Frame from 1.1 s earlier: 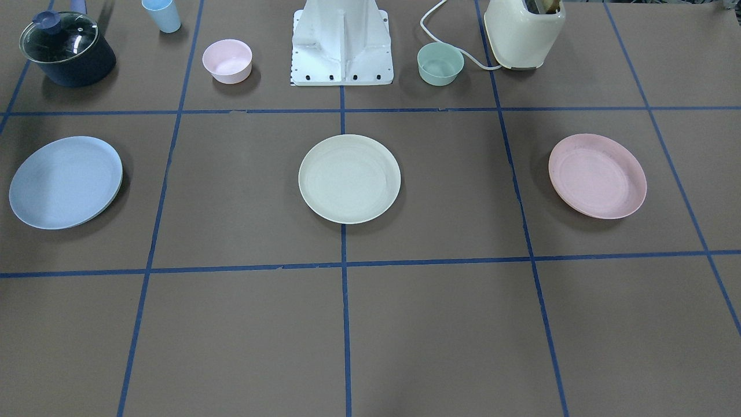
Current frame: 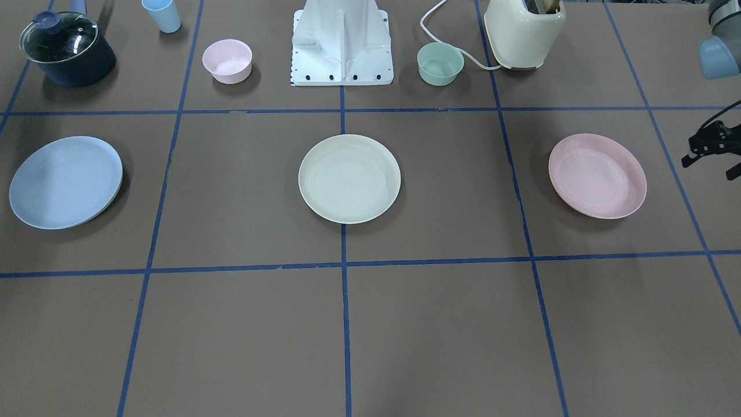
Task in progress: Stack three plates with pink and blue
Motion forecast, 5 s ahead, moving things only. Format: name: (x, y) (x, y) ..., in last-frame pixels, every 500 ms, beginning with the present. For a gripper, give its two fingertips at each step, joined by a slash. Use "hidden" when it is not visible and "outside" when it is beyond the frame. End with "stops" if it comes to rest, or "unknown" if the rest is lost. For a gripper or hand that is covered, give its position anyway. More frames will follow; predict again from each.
pink plate: (597, 176) (597, 176) (596, 176) (594, 175) (541, 171) (482, 167) (423, 163) (379, 159) (352, 166) (350, 177) (350, 177)
robot's left gripper: (725, 176)/(684, 164) (672, 186)/(636, 175) (652, 190)/(623, 181) (640, 189)/(630, 186) (633, 188)/(631, 188) (595, 187)/(593, 187) (482, 170)/(480, 169) (424, 166)/(423, 165) (404, 166)/(400, 165) (412, 166)/(381, 156) (437, 171)/(398, 157)
robot's right gripper: outside outside outside outside outside outside outside outside outside outside (16, 168)/outside

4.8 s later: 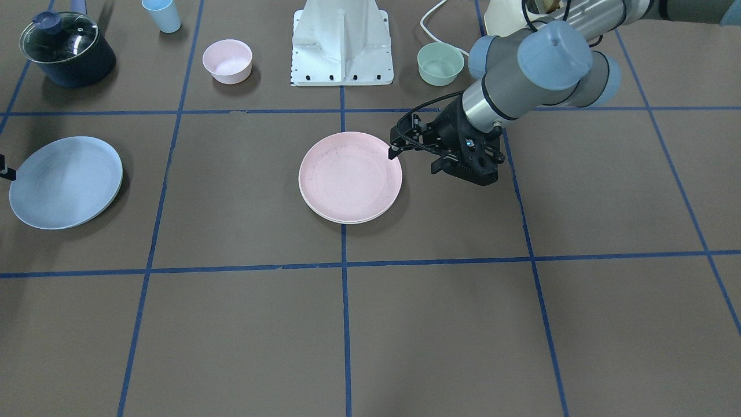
blue plate: (66, 182) (73, 184) (79, 187) (86, 190) (176, 181) (275, 171) (342, 167) (349, 175) stops
robot's left gripper: (430, 169)/(391, 155) (441, 172)/(402, 158) (446, 172)/(406, 158) (452, 169)/(413, 155) (508, 179)/(470, 162) (559, 189)/(520, 171) (563, 188)/(524, 171) (565, 186)/(526, 169) (614, 180)/(574, 163) (720, 178)/(674, 160) outside
robot's right gripper: (8, 165)/outside (25, 178)/outside (26, 187)/(3, 195) (28, 188)/(26, 189) (96, 178)/(94, 179) (244, 168)/(243, 168) (294, 156)/(292, 156) (306, 155)/(282, 159) (211, 175)/(176, 176) (42, 178)/outside outside

